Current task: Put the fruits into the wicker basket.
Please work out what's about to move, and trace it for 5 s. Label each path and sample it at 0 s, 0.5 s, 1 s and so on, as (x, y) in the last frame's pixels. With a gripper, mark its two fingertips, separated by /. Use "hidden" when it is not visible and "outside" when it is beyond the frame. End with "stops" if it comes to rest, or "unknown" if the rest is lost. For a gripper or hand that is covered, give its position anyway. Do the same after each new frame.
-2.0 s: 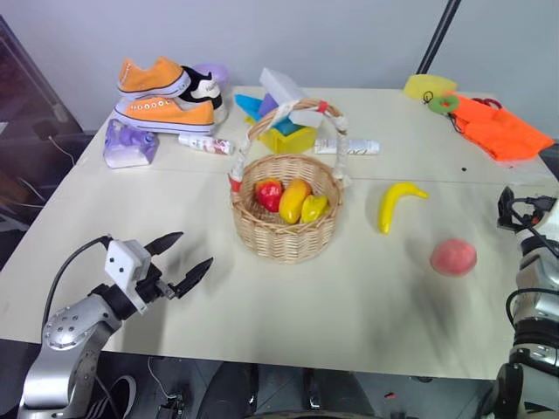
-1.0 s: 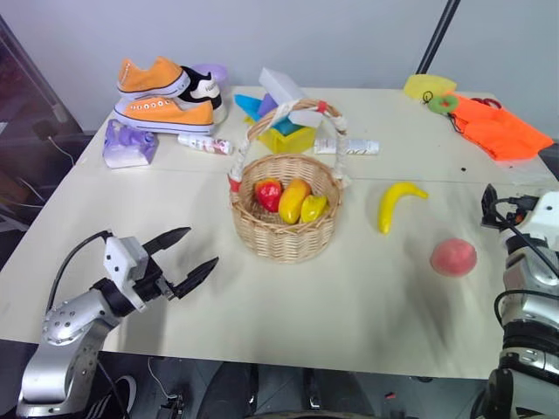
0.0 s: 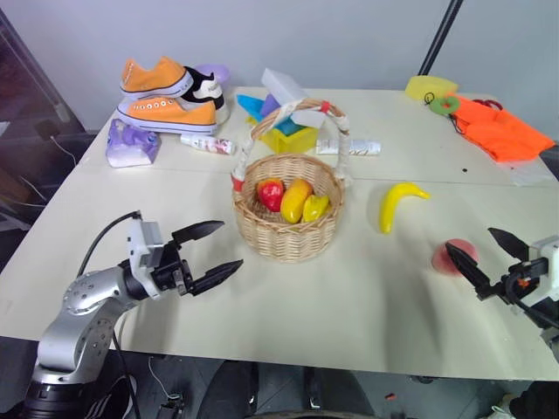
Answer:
pink peach: (454, 258) (454, 258) (454, 258) (435, 237) (400, 202) (327, 183) (280, 201) (259, 206) stops
yellow banana: (396, 201) (396, 201) (396, 201) (396, 201) (396, 201) (396, 201) (396, 201) (396, 201) (396, 201) (396, 201) (405, 191)
right gripper: (445, 243)/(487, 228) (439, 246)/(481, 231) (432, 252)/(466, 239) (409, 235)/(443, 220) (375, 201)/(410, 182) (304, 181)/(337, 159) (285, 187)/(312, 165) (352, 201)/(386, 185) (358, 204)/(397, 194) (367, 207)/(404, 201) (390, 202)/(409, 197)

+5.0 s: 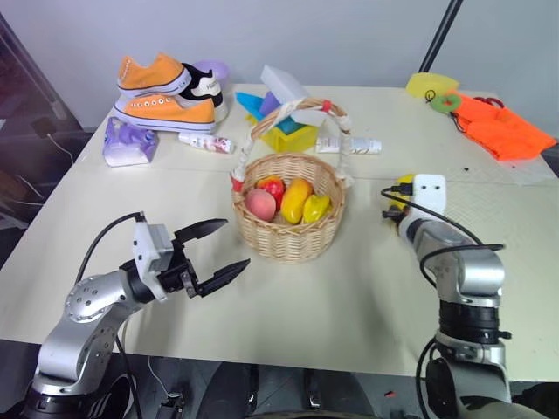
pink peach: (259, 206) (259, 206) (259, 206) (259, 206) (256, 208) (265, 205) (308, 187) (351, 168) (479, 203) (487, 203) (489, 203)
yellow banana: (405, 191) (373, 182) (324, 186) (274, 189) (279, 194) (292, 193) (335, 177) (378, 161) (515, 208) (522, 215) (523, 216)
wicker basket: (287, 197) (287, 197) (287, 197) (287, 197) (285, 196) (294, 193) (342, 177) (390, 162) (505, 213) (507, 216) (508, 216)
red apple: (270, 191) (270, 191) (270, 191) (270, 191) (266, 190) (274, 187) (318, 173) (362, 159) (500, 199) (507, 204) (508, 205)
yellow-orange mango: (295, 201) (295, 201) (295, 201) (295, 201) (293, 199) (303, 195) (347, 182) (390, 169) (528, 222) (531, 228) (531, 230)
yellow bell pepper: (314, 209) (314, 209) (314, 209) (314, 209) (312, 208) (321, 206) (361, 195) (402, 184) (535, 240) (528, 243) (528, 244)
left gripper: (228, 220)/(251, 258) (225, 218)/(249, 255) (222, 215)/(247, 251) (218, 212)/(245, 247) (216, 206)/(242, 241) (215, 202)/(242, 237) (219, 199)/(244, 234) (223, 196)/(246, 230) (254, 184)/(272, 220) (251, 194)/(268, 230) (251, 195)/(268, 230)
right gripper: (390, 202)/(409, 197) (365, 196)/(383, 186) (325, 202)/(340, 184) (285, 208)/(298, 182) (308, 180)/(333, 161) (328, 157)/(357, 144) (389, 145)/(411, 137) (451, 133)/(465, 130) outside outside (537, 245)/(557, 229)

